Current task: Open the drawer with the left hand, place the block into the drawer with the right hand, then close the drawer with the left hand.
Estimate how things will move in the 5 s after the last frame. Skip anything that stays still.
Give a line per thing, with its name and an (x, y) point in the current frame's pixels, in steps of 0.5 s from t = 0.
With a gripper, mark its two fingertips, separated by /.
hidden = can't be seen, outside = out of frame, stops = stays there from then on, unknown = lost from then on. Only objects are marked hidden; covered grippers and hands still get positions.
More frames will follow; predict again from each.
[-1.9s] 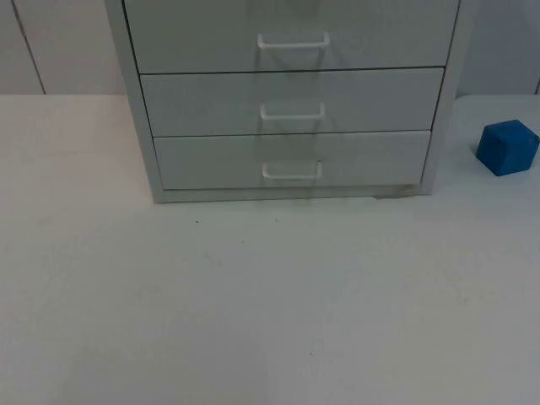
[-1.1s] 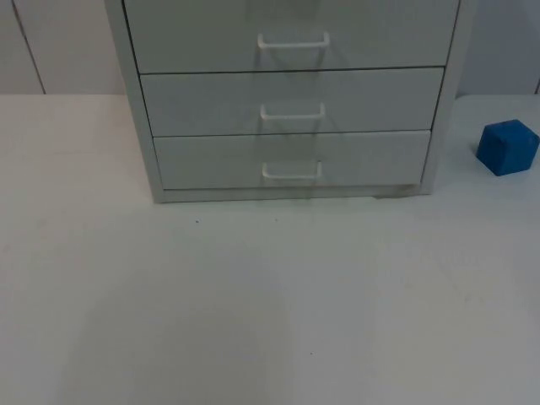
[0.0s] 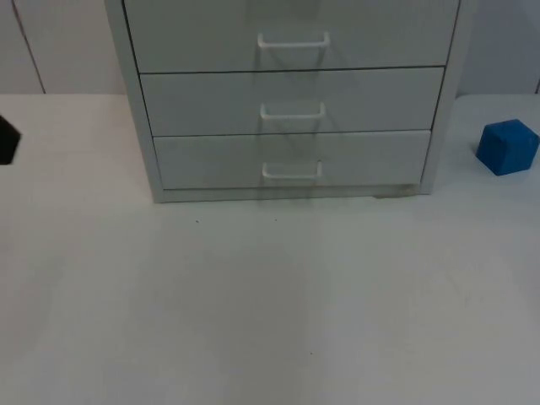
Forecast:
gray bottom drawer: (292, 159) (292, 159) (292, 159) (292, 159) (292, 159) (292, 159) (292, 159) (294, 173) (301, 199) (307, 215) (307, 216)
robot's left gripper: outside (120, 119)/(150, 198) (213, 179)/(224, 250) (258, 172)/(265, 226) (279, 176)/(284, 227) (293, 170)/(295, 219) (290, 184)/(291, 226) (289, 193)/(290, 197) (308, 291)/(308, 296) (312, 303)/(312, 308) (324, 275)/(333, 341)

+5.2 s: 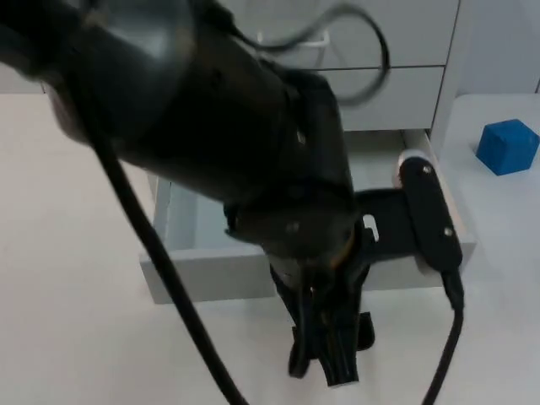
robot's left gripper: (322, 266)/(336, 335) (311, 273)/(343, 349) (122, 250)/(174, 284) outside/(2, 228) outside outside outside outside outside stops
robot's right gripper: outside outside outside outside outside outside outside outside outside (490, 121)/outside (485, 152)/(531, 141)

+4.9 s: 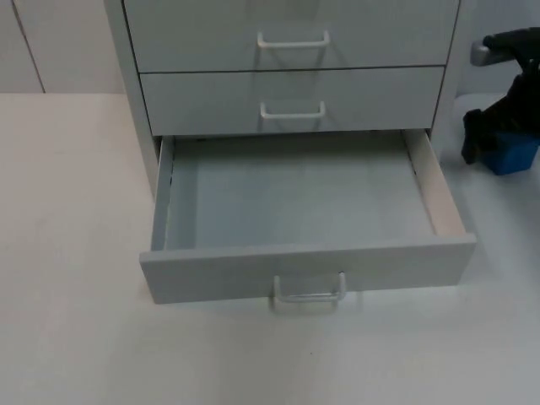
blue block: (508, 147) (521, 117) hidden hidden hidden (443, 151) (345, 169) (322, 204) stops
robot's right gripper: (482, 154)/(535, 141) (515, 111)/outside outside outside outside (389, 153)/(441, 141) (323, 166)/(367, 160) (303, 202)/(341, 197) (294, 196)/(348, 188) (304, 200)/(366, 184) (337, 220)/(403, 199)

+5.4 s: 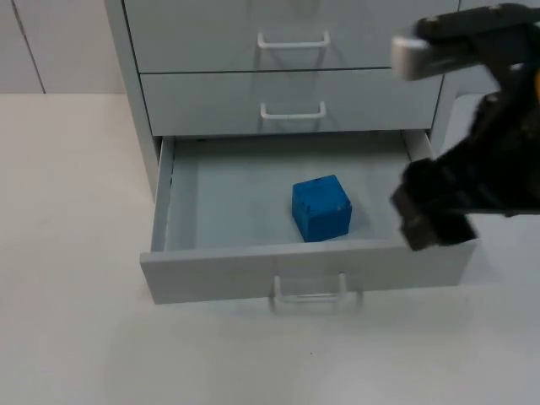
robot's left gripper: outside outside outside outside outside (31, 166)/(31, 166) (192, 220)/(192, 220) (269, 248)/(269, 248) (275, 287)/(275, 287) (274, 283)/(274, 283) (300, 276)/(300, 276)
robot's right gripper: (425, 234)/(496, 211) outside outside outside outside outside outside outside outside stops

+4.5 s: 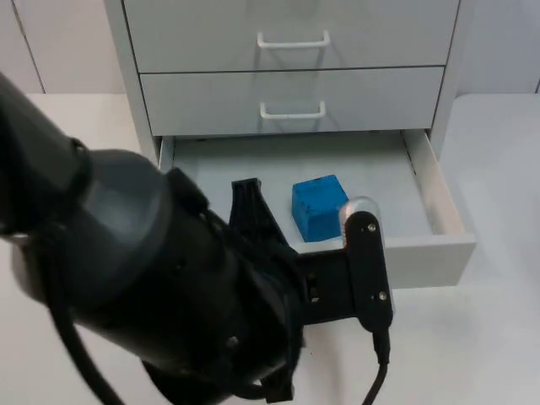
gray bottom drawer: (307, 216) (306, 215) (297, 182) (293, 165) (292, 162) stops
blue block: (321, 208) (321, 208) (312, 156) hidden hidden hidden hidden hidden hidden hidden hidden
robot's left gripper: (274, 283)/(274, 283) (300, 276)/(300, 276) (278, 204)/(279, 204) (273, 161)/(273, 161) (274, 168)/(274, 168) (265, 152)/(265, 152) (287, 207)/(287, 207) (286, 195)/(286, 195) (100, 167)/(100, 167) outside outside

